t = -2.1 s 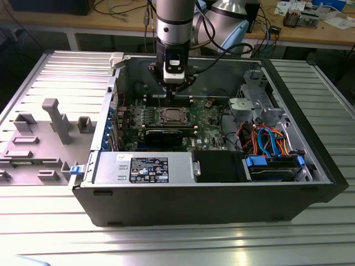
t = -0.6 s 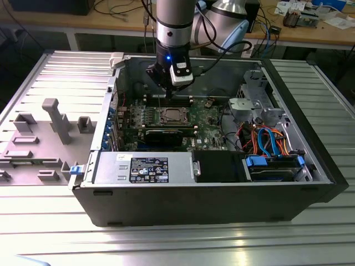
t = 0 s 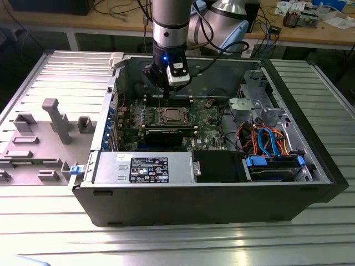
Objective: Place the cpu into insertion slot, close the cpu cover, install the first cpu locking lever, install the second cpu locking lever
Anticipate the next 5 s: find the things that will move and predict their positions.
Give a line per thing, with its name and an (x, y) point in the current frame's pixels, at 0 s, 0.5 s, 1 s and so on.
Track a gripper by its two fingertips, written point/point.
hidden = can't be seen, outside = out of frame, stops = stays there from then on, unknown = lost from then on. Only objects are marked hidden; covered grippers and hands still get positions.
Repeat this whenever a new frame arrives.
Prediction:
gripper: (167, 98)/(166, 98) (167, 98)/(166, 98) (166, 98)/(166, 98) (166, 98)/(165, 98) (166, 98)/(165, 98) (165, 99)/(165, 99) (164, 99)/(164, 99) (163, 99)/(163, 99) (161, 99)/(161, 99) (157, 99)/(157, 99) (155, 99)/(155, 99)

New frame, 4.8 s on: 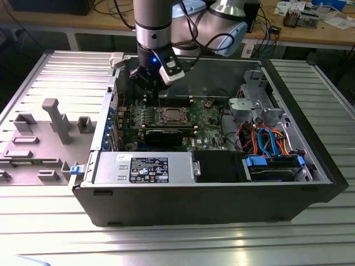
metal CPU locking lever: (159, 101) (159, 101) (159, 101) (159, 101) (160, 101) (163, 101) (166, 101) (168, 102) stops

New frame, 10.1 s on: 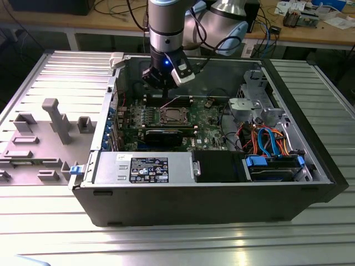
gripper: (165, 96)/(165, 96) (167, 97)/(167, 97) (169, 98)/(168, 98) (170, 99)/(170, 99) (172, 99)/(172, 99) (174, 100)/(174, 100) (174, 100)/(174, 100) (175, 100)/(175, 100) (175, 100)/(175, 100) stops

